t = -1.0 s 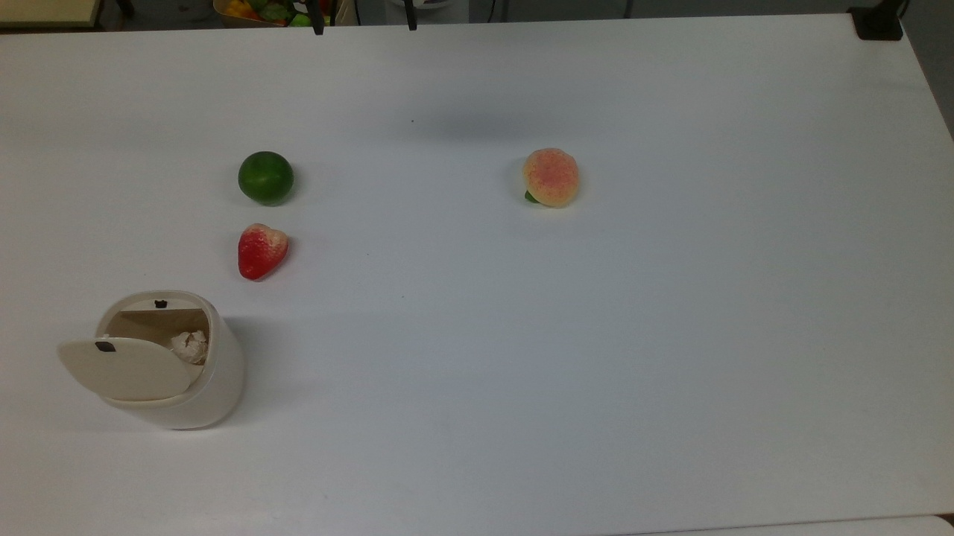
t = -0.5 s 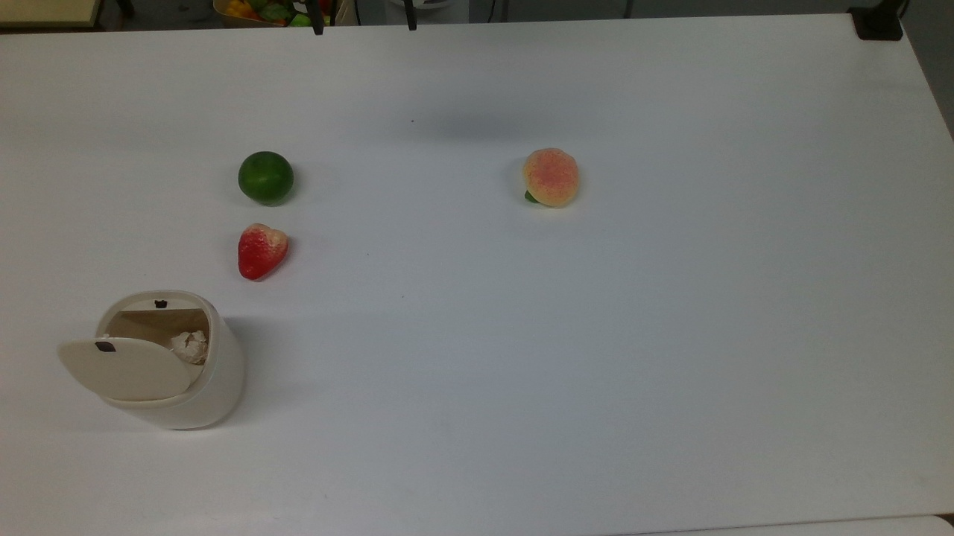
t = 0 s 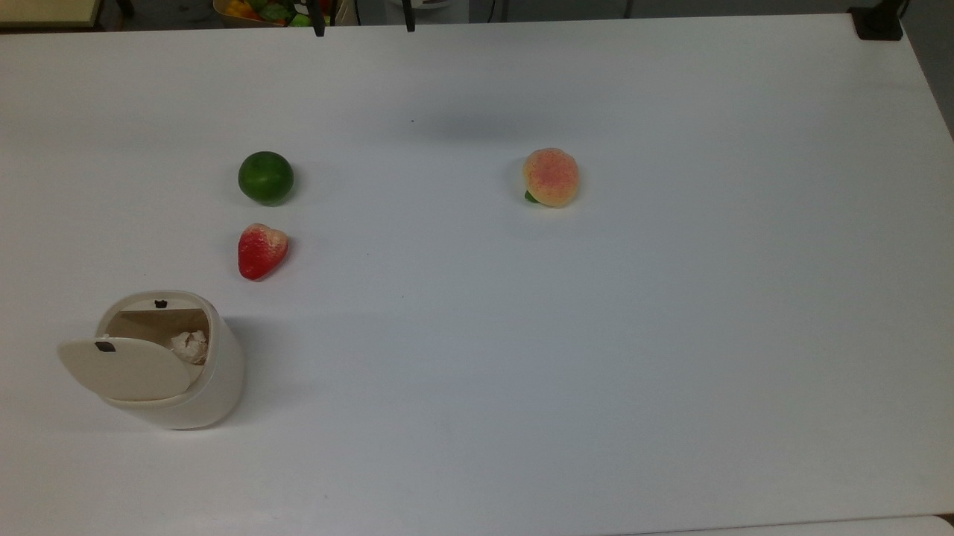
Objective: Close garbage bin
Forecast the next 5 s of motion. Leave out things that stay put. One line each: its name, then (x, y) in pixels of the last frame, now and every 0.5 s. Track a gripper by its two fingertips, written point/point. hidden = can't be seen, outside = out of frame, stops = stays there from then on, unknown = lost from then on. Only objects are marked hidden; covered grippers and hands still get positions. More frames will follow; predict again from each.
white garbage bin lid: (128, 369) (128, 369) (128, 369) (128, 369) (128, 369) (128, 369) (128, 369) (128, 369) (129, 364) (131, 357) (139, 347)
gripper: (324, 32)/(408, 27) (353, 42)/(383, 39) (367, 45)/(368, 44) (320, 91)/(320, 91) (237, 156)/(238, 156) (167, 215)/(168, 215) (116, 291)/(117, 291) (97, 336)/(98, 336) (101, 352)/(101, 352) (84, 346)/(85, 346) (113, 328)/(114, 328)

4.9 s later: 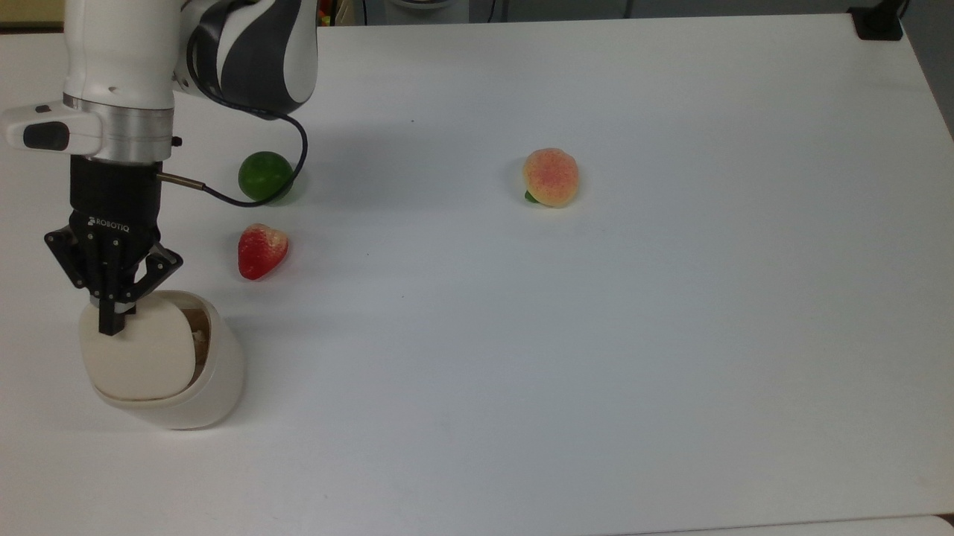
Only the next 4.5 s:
gripper: (107, 333)/(108, 333) (135, 318)/(136, 318) (149, 317)/(150, 317) (149, 316)/(150, 316) (123, 288)/(124, 288) (154, 172)/(191, 178) (210, 42)/(293, 48) outside outside (346, 17)/(431, 12)

